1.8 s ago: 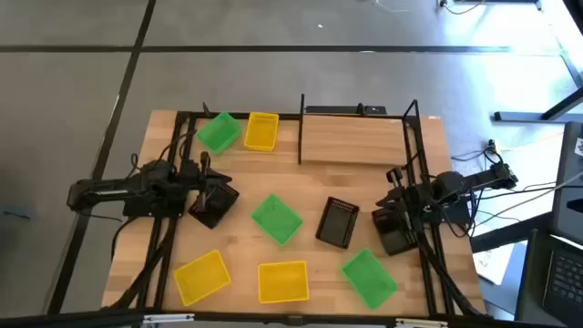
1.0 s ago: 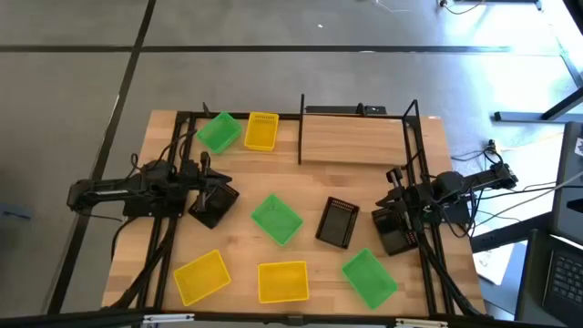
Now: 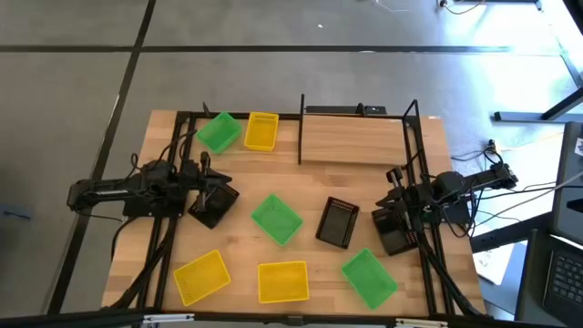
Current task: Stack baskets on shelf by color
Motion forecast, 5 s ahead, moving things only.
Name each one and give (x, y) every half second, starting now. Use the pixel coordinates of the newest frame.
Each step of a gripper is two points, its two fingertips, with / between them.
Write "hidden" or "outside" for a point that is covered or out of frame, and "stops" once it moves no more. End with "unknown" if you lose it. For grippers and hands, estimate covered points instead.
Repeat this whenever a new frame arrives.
robot's left gripper: (231, 180)/(231, 180) (231, 180)/(231, 180) (230, 175)/(230, 175) (218, 144)/(218, 144) (213, 149)/(213, 149) (215, 154)/(215, 154) (216, 152)/(216, 152) (214, 146)/(214, 146) (218, 142)/(221, 144) (214, 134)/(218, 135) (223, 137)/(227, 138)

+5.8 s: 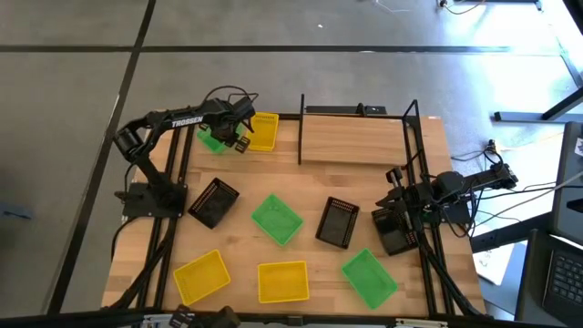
green plastic basket: (220, 133) (220, 133) (220, 133) (220, 133) (220, 133) (220, 134) (219, 137) (227, 129) (253, 111) (280, 93) (300, 109)
robot's left gripper: (225, 140)/(229, 142) (227, 139)/(230, 141) (227, 139)/(231, 141) (228, 139)/(232, 141) (227, 137)/(231, 139) (228, 144)/(231, 146) (230, 151)/(230, 151) (224, 145)/(224, 145) (243, 130)/(243, 130) (278, 109)/(278, 109) (304, 120)/(304, 120)
robot's right gripper: (376, 204)/(376, 204) (376, 204)/(376, 204) (372, 183)/(372, 183) (375, 176)/(375, 176) (369, 174)/(369, 174) (365, 176)/(365, 176) (365, 176)/(365, 176) (365, 176)/(365, 176) (365, 176)/(365, 176) (367, 163)/(367, 163) (369, 156)/(369, 156)

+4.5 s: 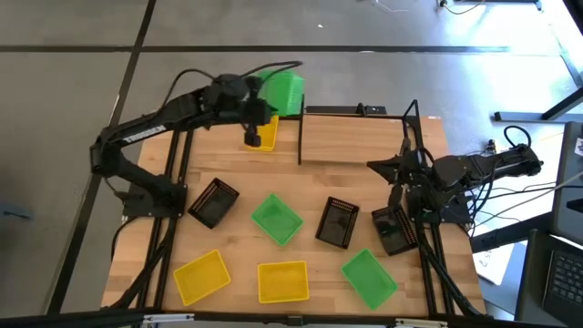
green plastic basket: (280, 93) (300, 109) (317, 121) (315, 118) (315, 116) (316, 119) (318, 122) (319, 123) (321, 124) stops
robot's left gripper: (278, 109)/(278, 109) (304, 120)/(304, 120) (305, 124)/(305, 124) (303, 121)/(303, 121) (302, 119)/(302, 119) (304, 123)/(304, 123) (306, 128)/(306, 128) (307, 129)/(307, 129) stops
robot's right gripper: (367, 163)/(367, 163) (369, 156)/(369, 156) (369, 142)/(371, 140) (352, 124)/(357, 119) (334, 126)/(340, 121) (333, 124)/(338, 119) (331, 125)/(336, 121) (333, 124)/(337, 119) stops

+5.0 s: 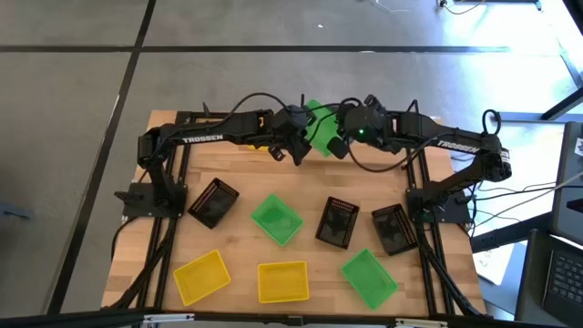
green plastic basket: (320, 128) (321, 130) (322, 131) (322, 131) (324, 128) (327, 122) (330, 117) (329, 122) (322, 131) stops
robot's left gripper: (306, 133)/(306, 133) (307, 135)/(307, 135) (308, 137)/(308, 137) (308, 138)/(308, 138) (311, 137)/(310, 139) (311, 135)/(309, 138) (302, 126)/(301, 130) (286, 116)/(286, 121) (284, 116)/(284, 121) stops
robot's right gripper: (336, 121)/(340, 116) (339, 126)/(343, 121) (340, 125)/(344, 121) (339, 126)/(340, 125) (339, 126)/(339, 126) (341, 122)/(342, 122) (351, 120)/(351, 120) (342, 129)/(343, 129) (336, 134)/(336, 134) (331, 135)/(334, 135) (331, 134)/(336, 133)

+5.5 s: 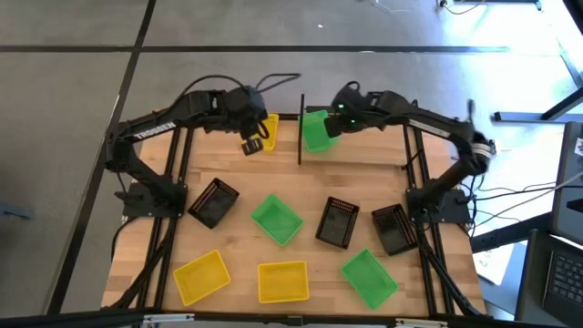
yellow plastic basket: (261, 131) (261, 131) (261, 131) (261, 131) (261, 132) (261, 134) (256, 114) (249, 94) (251, 95) stops
robot's left gripper: (257, 121)/(258, 125) (257, 144)/(257, 148) (259, 146)/(258, 150) (255, 144)/(255, 147) (253, 148)/(252, 151) (254, 152)/(254, 153) (253, 137)/(253, 137) (251, 113)/(251, 113) (255, 114)/(255, 114) (256, 114)/(256, 114) (259, 119)/(259, 119)
robot's right gripper: (343, 122)/(348, 121) (343, 130)/(346, 126) (341, 134)/(343, 130) (341, 134)/(343, 130) (341, 134)/(343, 130) (341, 134)/(343, 130) (337, 133)/(340, 129) (298, 120)/(300, 114) (277, 114)/(279, 109) (274, 110)/(277, 105) (275, 108)/(277, 103)

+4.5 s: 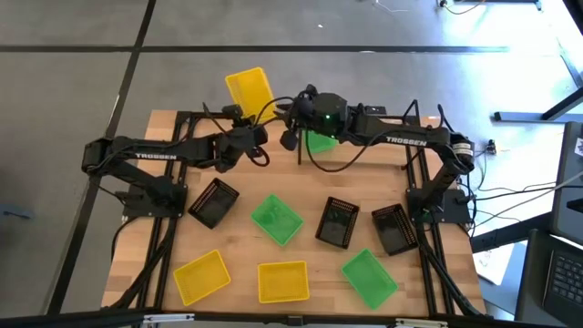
yellow plastic basket: (251, 96) (253, 97) (253, 104) (254, 107) (254, 107) (259, 108) (283, 92) (341, 90) (371, 113) (365, 119) (359, 126)
robot's left gripper: (256, 114)/(256, 114) (259, 119)/(259, 119) (265, 124)/(265, 124) (267, 125)/(267, 125) (268, 124)/(269, 127) (269, 130)/(270, 133) (248, 119)/(250, 122) (241, 109)/(244, 112) (258, 129)/(259, 133) stops
robot's right gripper: (274, 110)/(277, 105) (275, 108)/(277, 103) (273, 110)/(276, 106) (274, 108)/(274, 108) (275, 109)/(275, 109) (279, 106)/(279, 106) (307, 91)/(307, 91) (364, 95)/(364, 95) (391, 121)/(391, 121) (375, 133)/(375, 133) (369, 136)/(369, 136)

